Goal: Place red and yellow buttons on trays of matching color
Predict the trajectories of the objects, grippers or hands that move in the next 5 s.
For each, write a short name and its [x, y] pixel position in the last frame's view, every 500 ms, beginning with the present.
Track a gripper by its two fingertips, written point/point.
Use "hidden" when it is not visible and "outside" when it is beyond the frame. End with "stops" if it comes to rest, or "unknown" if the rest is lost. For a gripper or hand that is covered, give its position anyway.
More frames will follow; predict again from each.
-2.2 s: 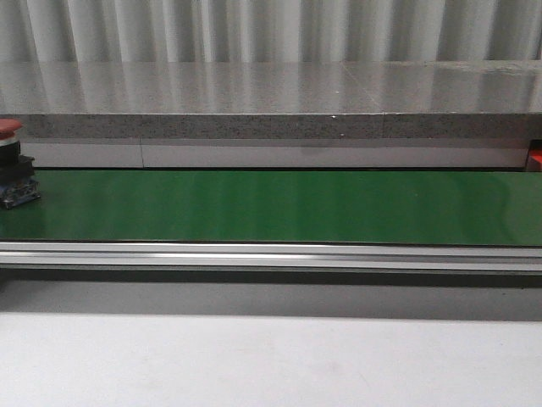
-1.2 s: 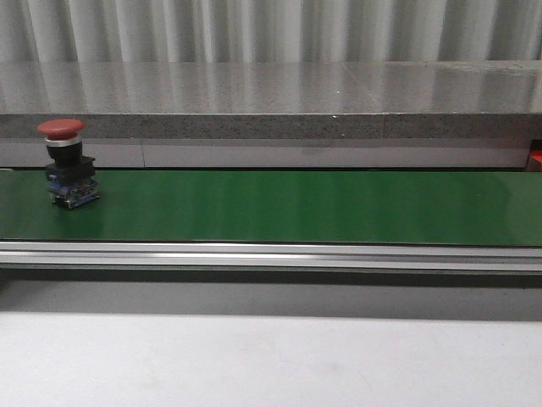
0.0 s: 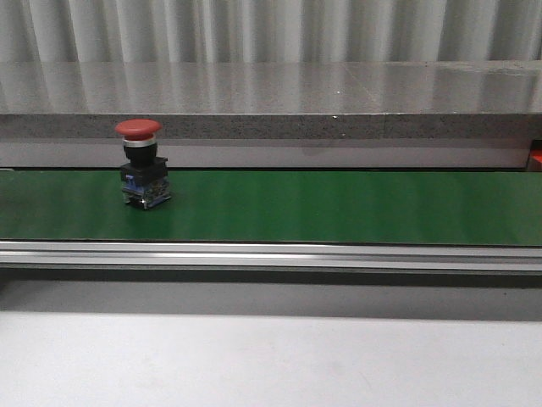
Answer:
red push button: [143, 164] [176, 165] [208, 165] [240, 165] [271, 165] [304, 165] [336, 165] [367, 165] [400, 166] [432, 166] [464, 166]
yellow push button: hidden hidden hidden hidden hidden [9, 173] [30, 170] [51, 168] [80, 167] [111, 167] [142, 167]
robot's right gripper: outside outside outside outside outside outside outside outside outside [473, 115]/[524, 114] [448, 152]/[478, 150]

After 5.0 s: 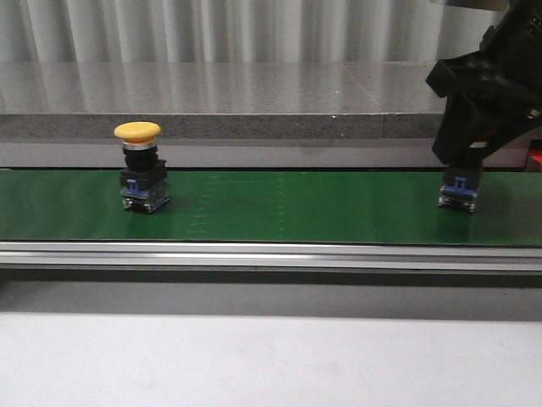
red push button: [464, 166] [530, 71] hidden hidden hidden hidden hidden hidden hidden hidden hidden
yellow push button: [142, 167] [174, 168] [206, 168] [240, 168] [271, 168] [303, 168] [336, 168] [368, 169] [402, 169] [437, 169] [473, 169]
robot's right gripper: [448, 152]/[477, 151] [516, 58]/outside outside outside outside outside outside outside outside outside [513, 126]/outside

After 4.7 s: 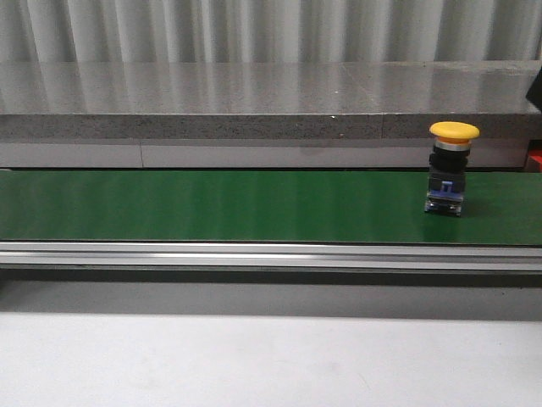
yellow push button: [451, 169] [486, 169] [517, 167] hidden hidden hidden hidden hidden hidden hidden hidden
robot's right gripper: outside [503, 143]/outside [501, 160]/[527, 157] outside outside outside outside outside outside outside outside

